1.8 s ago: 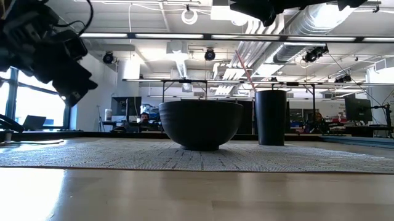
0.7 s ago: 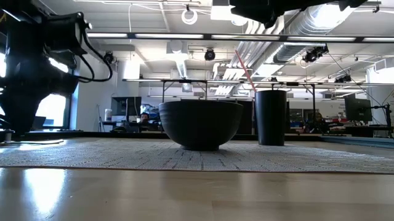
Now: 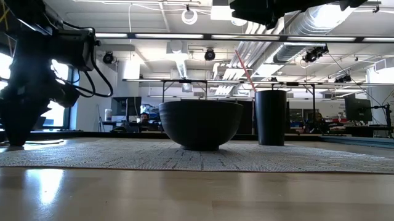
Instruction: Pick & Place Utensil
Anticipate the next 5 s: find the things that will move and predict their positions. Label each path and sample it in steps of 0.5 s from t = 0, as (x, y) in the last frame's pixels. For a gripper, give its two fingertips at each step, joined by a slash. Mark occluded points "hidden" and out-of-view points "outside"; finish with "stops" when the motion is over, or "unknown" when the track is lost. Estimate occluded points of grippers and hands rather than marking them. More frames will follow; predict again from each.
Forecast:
metal spoon: (30, 142) (33, 142) (85, 118) (130, 97) (153, 90) (167, 83) (174, 74) (181, 70) (213, 94) (217, 105) (222, 115)
robot's left gripper: (11, 146)/(16, 147) (22, 147)/(22, 147) (92, 115)/(92, 115) (141, 91)/(141, 90) (162, 87)/(162, 87) (175, 78)/(175, 78) (179, 72)/(179, 72) (188, 65)/(188, 65) (219, 90)/(219, 90) (221, 107)/(221, 107) (221, 107)/(222, 106)

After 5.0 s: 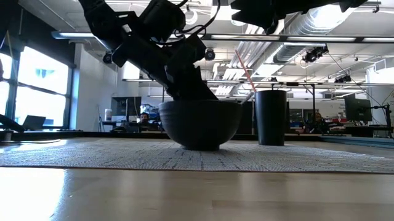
metal fork: (28, 142) (28, 142) (28, 142) (28, 142) (28, 142) (28, 142) (28, 142) (23, 142) (10, 142) (7, 139) (7, 135)
robot's left gripper: (221, 107)/(222, 106) (206, 87)/(206, 85) (113, 96)/(113, 96) (30, 133)/(31, 135) (16, 135)/(18, 137) (14, 136)/(15, 138) (15, 134)/(15, 135) outside outside outside outside

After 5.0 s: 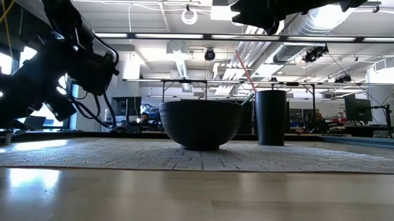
metal fork: (7, 135) (10, 144) (10, 144) (10, 144) (10, 144) (10, 144) (10, 144) (13, 145) (38, 128) (98, 89) (179, 55)
robot's left gripper: outside (6, 141)/(4, 140) (17, 128)/(12, 129) (21, 127)/(14, 128) (16, 127)/(8, 128) (22, 131)/(14, 131) (12, 143)/(2, 143) (23, 146)/(18, 146) (48, 136)/(47, 136) (95, 82)/(95, 82) (183, 51)/(183, 51)
robot's right gripper: (230, 9)/(232, 18) (230, 9)/(232, 18) (230, 9)/(232, 18) (230, 9)/(231, 18) (230, 8)/(231, 18) (230, 9)/(232, 18) (230, 10)/(232, 18) (230, 9)/(232, 18) (230, 9)/(232, 18) (238, 26)/(238, 35) (266, 62)/(266, 70)

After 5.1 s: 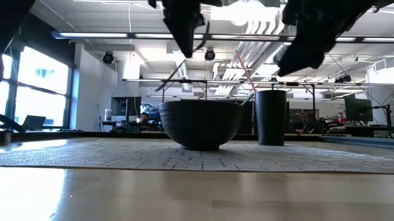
metal spoon: (222, 115) (222, 115) (222, 115) (220, 115) (209, 115) (198, 117) (195, 116) stops
metal fork: (185, 60) (195, 74) (196, 79) (197, 87) (194, 97) (186, 100) (176, 105) (166, 110) (160, 113) (157, 115) (156, 115)
black bowl: (201, 124) (201, 124) (201, 124) (200, 124) (189, 123) (177, 123) stops
robot's left gripper: (188, 57)/(188, 57) (194, 75)/(194, 75) (193, 81)/(193, 81) (200, 87)/(200, 87) (201, 102)/(201, 102) (189, 100)/(189, 100) (185, 76)/(185, 76) (172, 106)/(172, 106) (177, 107)/(177, 107) (171, 104)/(170, 104) (162, 57)/(161, 56)
robot's right gripper: (276, 67)/(276, 74) (288, 70)/(288, 77) (288, 70)/(288, 77) (288, 70)/(288, 77) (288, 74)/(289, 80) stops

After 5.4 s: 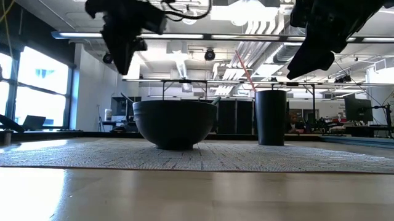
metal spoon: (194, 117) (194, 117) (194, 117) (201, 117) (209, 117) stops
metal fork: (156, 115) (156, 115) (156, 115) (165, 115) (175, 115) (179, 115) stops
black bowl: (175, 123) (175, 123) (175, 123) (184, 124) (195, 124) (198, 124) stops
robot's left gripper: (126, 74)/(124, 73) (103, 116)/(101, 116) (130, 114)/(129, 114) (144, 114)/(143, 114) (154, 115)/(153, 115) (155, 119)/(154, 119) (141, 82)/(139, 82) (154, 50)/(153, 49) (135, 30)/(135, 29) (128, 26)/(127, 25) (116, 27)/(114, 26)
robot's right gripper: (287, 70)/(286, 78) (282, 63)/(281, 72) (269, 43)/(267, 53) (269, 43)/(266, 53) (268, 42)/(266, 52) (268, 42)/(266, 52) (264, 45)/(264, 52) (255, 47)/(255, 54) (258, 34)/(257, 37) (269, 13)/(268, 14) (286, 17)/(286, 17)

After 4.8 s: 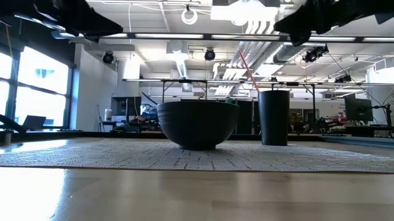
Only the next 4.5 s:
robot's left gripper: (124, 29)/(123, 27) (108, 23)/(106, 22) (100, 18)/(99, 16) (97, 18)/(95, 17) (100, 28)/(98, 27) (89, 32)/(86, 30) (89, 48)/(86, 47) (90, 57)/(87, 56) stops
robot's right gripper: (273, 26)/(272, 26) (301, 20)/(301, 21) (304, 15)/(304, 15) (312, 37)/(312, 37) (312, 39)/(311, 40) (307, 44)/(307, 44) (304, 48)/(304, 48) (304, 48)/(304, 49) (305, 63)/(305, 63) (305, 63)/(305, 64)

